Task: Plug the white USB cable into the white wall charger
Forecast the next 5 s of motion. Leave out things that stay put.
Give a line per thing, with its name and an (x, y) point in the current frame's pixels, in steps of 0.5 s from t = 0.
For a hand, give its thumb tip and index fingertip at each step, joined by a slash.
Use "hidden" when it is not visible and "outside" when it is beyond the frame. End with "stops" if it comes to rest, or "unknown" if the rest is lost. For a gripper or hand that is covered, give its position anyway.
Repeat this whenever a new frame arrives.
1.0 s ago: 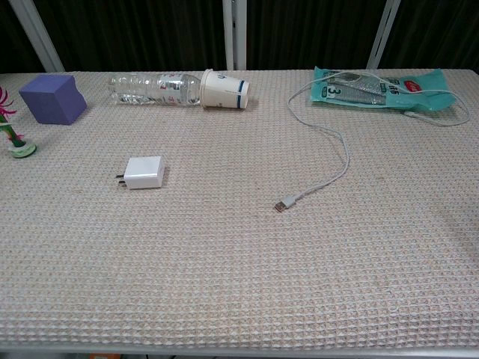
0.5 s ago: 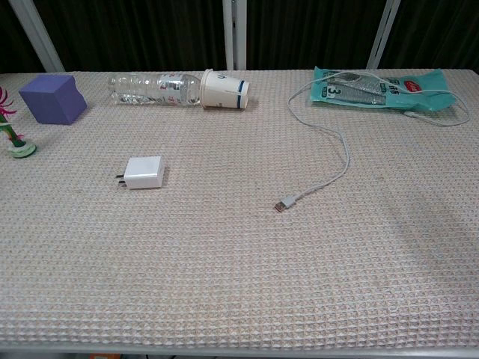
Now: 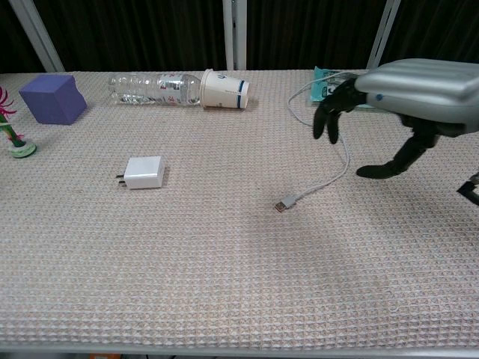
white wall charger: (144, 173) (144, 173) (144, 173) (144, 173) (144, 173) (144, 173) (144, 173) (144, 173) (144, 172) (146, 162) (146, 160)
white USB cable: (361, 126) (361, 126) (361, 126) (361, 126) (361, 126) (362, 122) (369, 108) (375, 101) (377, 100) stops
left robot hand: outside outside outside outside outside outside (43, 153)/(81, 87) (97, 178)/(125, 128) (133, 185)/(148, 147) (142, 170)/(146, 144) (137, 172)/(143, 145)
right robot hand: (358, 173)/(317, 137) (314, 204)/(287, 185) (296, 206)/(280, 194) (293, 206)/(282, 197) (292, 205)/(282, 199) (295, 188)/(286, 180) (318, 134)/(310, 124) (339, 104)/(332, 94) (348, 100)/(341, 90) (352, 101)/(345, 91) (358, 101)/(351, 91)

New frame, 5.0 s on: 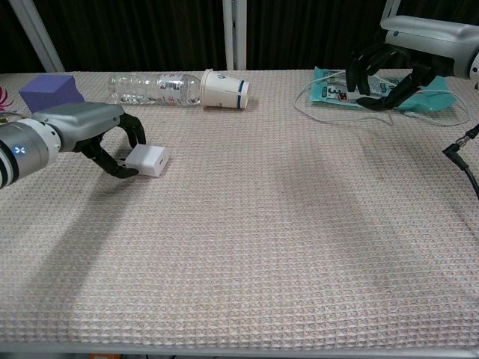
white wall charger: (146, 160) (148, 160) (156, 158) (164, 126) (175, 102) (180, 93) (183, 88) (182, 87) (181, 88) (168, 109) (154, 142)
white USB cable: (379, 101) (380, 102) (380, 102) (363, 105) (346, 106) (338, 104) (335, 103) (334, 104) (333, 104) (328, 110) (320, 121)
left robot hand: (137, 172)/(143, 145) (140, 171)/(146, 147) (149, 168)/(153, 144) (159, 137)/(160, 111) (170, 113)/(167, 85) (177, 105)/(173, 76) (179, 98)/(171, 70) (180, 95)/(171, 67) (181, 96)/(171, 69) (165, 118)/(162, 92) (119, 139)/(130, 99)
right robot hand: (358, 101)/(351, 91) (360, 103)/(353, 93) (360, 105)/(353, 95) (300, 115)/(295, 105) (246, 109)/(242, 100) (220, 98)/(219, 89) (213, 95)/(211, 87) (209, 96)/(207, 87) (206, 96)/(204, 87) (241, 111)/(231, 64) (321, 103)/(304, 37)

